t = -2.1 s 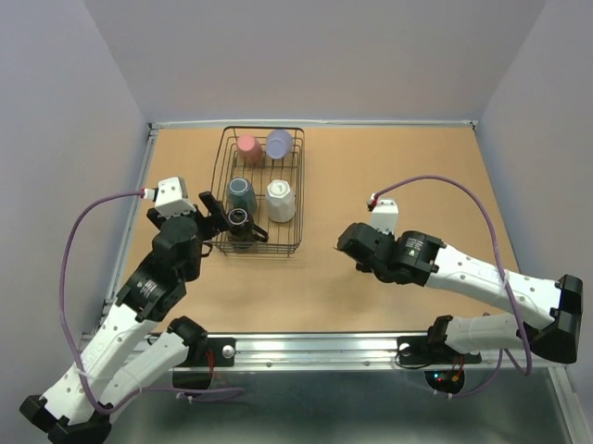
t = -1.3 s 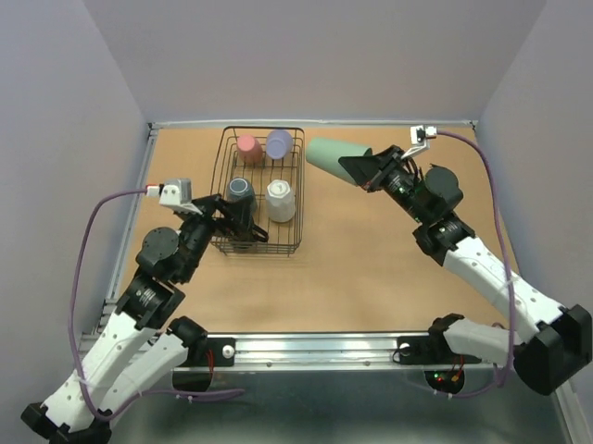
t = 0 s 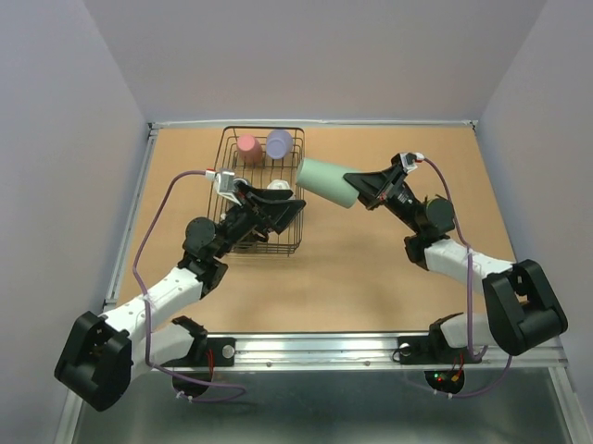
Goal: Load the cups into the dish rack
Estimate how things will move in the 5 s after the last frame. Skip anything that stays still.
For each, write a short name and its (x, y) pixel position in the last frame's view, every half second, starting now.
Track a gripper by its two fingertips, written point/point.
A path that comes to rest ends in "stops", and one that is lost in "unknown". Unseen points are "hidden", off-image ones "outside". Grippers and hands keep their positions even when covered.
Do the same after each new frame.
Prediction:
light green cup: (328, 182) (327, 183) (330, 182) (332, 181) (331, 180) (314, 182) (285, 193) (278, 206) (278, 221) (279, 226) hidden
robot's left gripper: (291, 190)/(304, 200) (309, 181)/(320, 192) (305, 172)/(317, 182) (308, 167)/(317, 175) (310, 166)/(319, 174) (288, 165)/(305, 172) (259, 182)/(282, 184) (254, 193)/(277, 194) (256, 205)/(279, 206) (258, 210)/(281, 211) (262, 215)/(286, 217)
robot's right gripper: (345, 174)/(344, 174) (345, 175)/(345, 175) (347, 174)/(346, 175) (349, 175)/(348, 176) (353, 176)/(344, 181) (356, 198)/(342, 204) (357, 202)/(371, 207) (358, 230)/(374, 236) (358, 236)/(376, 243) (359, 240)/(377, 247) (360, 242)/(378, 249)

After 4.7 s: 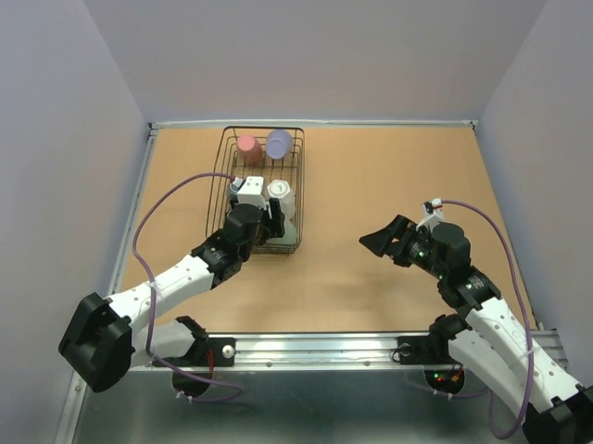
robot's left gripper: (259, 213)/(282, 214) (265, 215)/(289, 218) (266, 215)/(291, 218) (262, 216)/(291, 219) (253, 209)/(286, 210) (193, 203)/(229, 197) (167, 226)/(202, 217) (173, 227)/(211, 221) (144, 215)/(176, 197) (155, 237)/(181, 218) (165, 220)/(194, 206)
robot's right gripper: (359, 239)/(377, 247) (360, 243)/(378, 250) (360, 244)/(379, 251) (361, 244)/(379, 251) (362, 245)/(380, 252) (372, 248)/(390, 249) (393, 257)/(409, 251) (401, 263)/(418, 256) (399, 262)/(416, 256) (385, 254)/(405, 253) (375, 236)/(398, 237)

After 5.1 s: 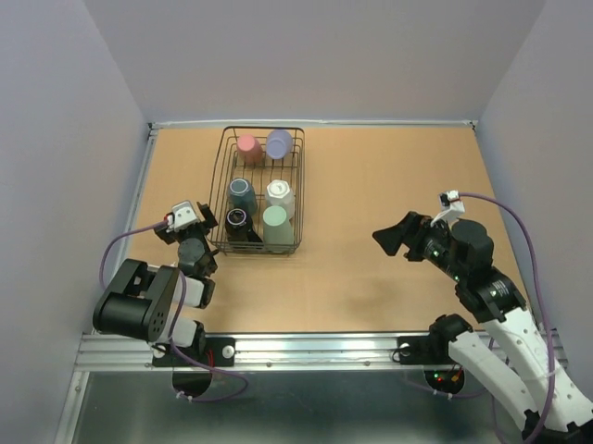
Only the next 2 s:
robot's left gripper: (170, 216)/(199, 205) (171, 207)/(201, 197) stops
robot's right gripper: (372, 233)/(395, 235) (370, 215)/(396, 222) (394, 208)/(425, 210) (414, 215)/(444, 222) (410, 211)/(439, 217)

